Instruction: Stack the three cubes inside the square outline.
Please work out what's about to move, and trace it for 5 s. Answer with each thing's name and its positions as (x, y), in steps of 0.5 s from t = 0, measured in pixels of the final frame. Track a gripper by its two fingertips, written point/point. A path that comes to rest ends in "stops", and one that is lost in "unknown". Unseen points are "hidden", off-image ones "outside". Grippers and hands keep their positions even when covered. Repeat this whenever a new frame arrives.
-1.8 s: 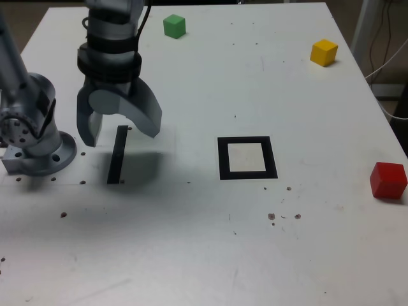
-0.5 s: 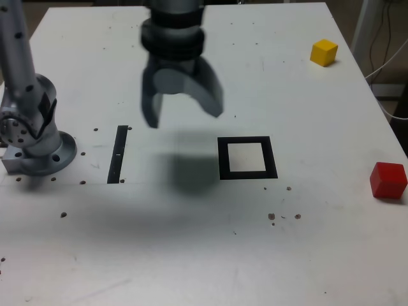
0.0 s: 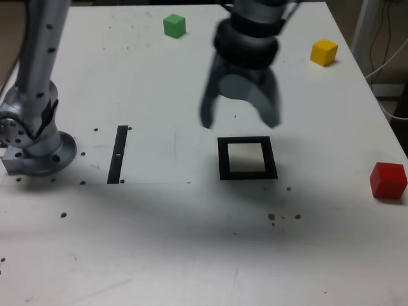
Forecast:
red cube: (388, 180) (388, 180) (388, 180) (388, 180) (388, 180) (388, 180) (383, 177) (374, 174) (364, 168) (327, 142) (258, 104)
gripper: (265, 136)/(210, 118) (346, 142)/(284, 126) outside/(356, 147) outside/(373, 150) outside/(358, 157) outside/(355, 180) (397, 195)/(357, 182) (378, 184)/(359, 177) (378, 183)/(360, 178) (342, 151)/(323, 145) (258, 116)/(239, 111)

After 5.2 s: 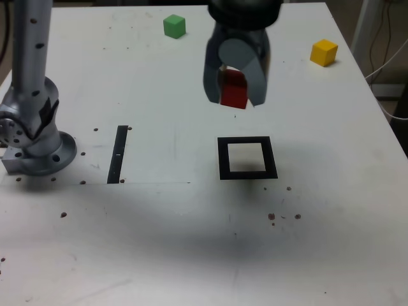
red cube: (234, 89) (241, 123) (244, 136) (244, 143) (245, 148) (247, 150) stops
gripper: (246, 102)/(227, 98) (251, 134)/(233, 132) (250, 141)/(232, 140) (253, 150)/(236, 149) (257, 158)/(237, 157) (282, 160)/(235, 156) (281, 141)/(226, 135) (288, 100)/(229, 87) (312, 74)/(257, 58) (327, 48)/(277, 31) (336, 41)/(294, 20)

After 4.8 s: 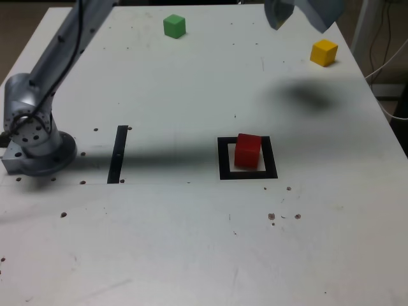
yellow cube: (324, 52) (324, 52) (324, 52) (324, 52) (324, 52) (323, 53) (323, 53) (330, 39) (337, 25) (324, 20) (256, 61)
gripper: (332, 43)/(287, 23) (334, 51)/(295, 29) (339, 62)/(303, 40) (346, 71)/(313, 50) (341, 69)/(316, 54) (333, 68)/(322, 63) (333, 65)/(322, 60) (328, 65)/(317, 59) (343, 47)/(330, 40) (344, 29)/(328, 26) (255, 78)/(239, 72)

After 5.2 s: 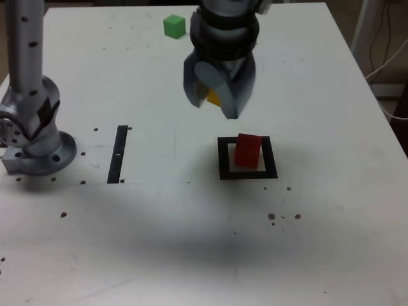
yellow cube: (221, 91) (237, 113) (241, 122) (245, 131) (247, 133) stops
gripper: (226, 108)/(211, 101) (245, 129)/(228, 125) (257, 149)/(239, 147) (255, 151)/(237, 148) (273, 152)/(239, 147) (289, 147)/(229, 138) (261, 112)/(203, 101) (226, 51)/(174, 43) outside outside (197, 11)/(159, 10)

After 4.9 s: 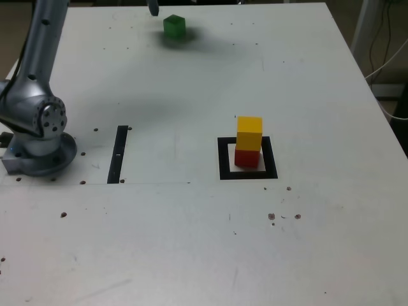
green cube: (175, 26) (175, 26) (175, 26) (175, 26) (175, 26) (175, 26) (180, 18) (193, 15) (210, 34) (228, 60) (236, 79)
gripper: (194, 9)/(157, 8) (197, 23)/(160, 20) (197, 29)/(164, 27) (196, 37)/(165, 35) (191, 38)/(167, 37) (185, 36)/(169, 36) (187, 32)/(173, 32) (203, 22)/(186, 21) (214, 49)/(195, 45) (242, 80)/(220, 74) (246, 110)/(227, 103)

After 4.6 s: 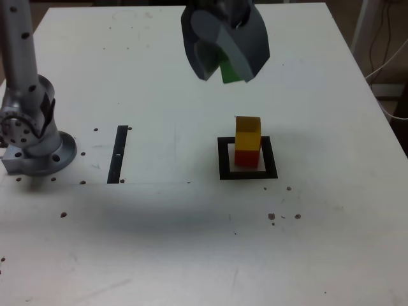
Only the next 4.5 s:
green cube: (231, 65) (238, 83) (244, 101) (246, 110) (246, 113) (249, 115) stops
gripper: (241, 83)/(220, 77) (252, 117)/(232, 110) (250, 124)/(231, 115) (252, 130)/(230, 119) (259, 136)/(231, 121) (276, 142)/(229, 118) (279, 132)/(228, 108) (249, 107)/(196, 86) (184, 106)/(131, 93) (156, 123)/(100, 114)

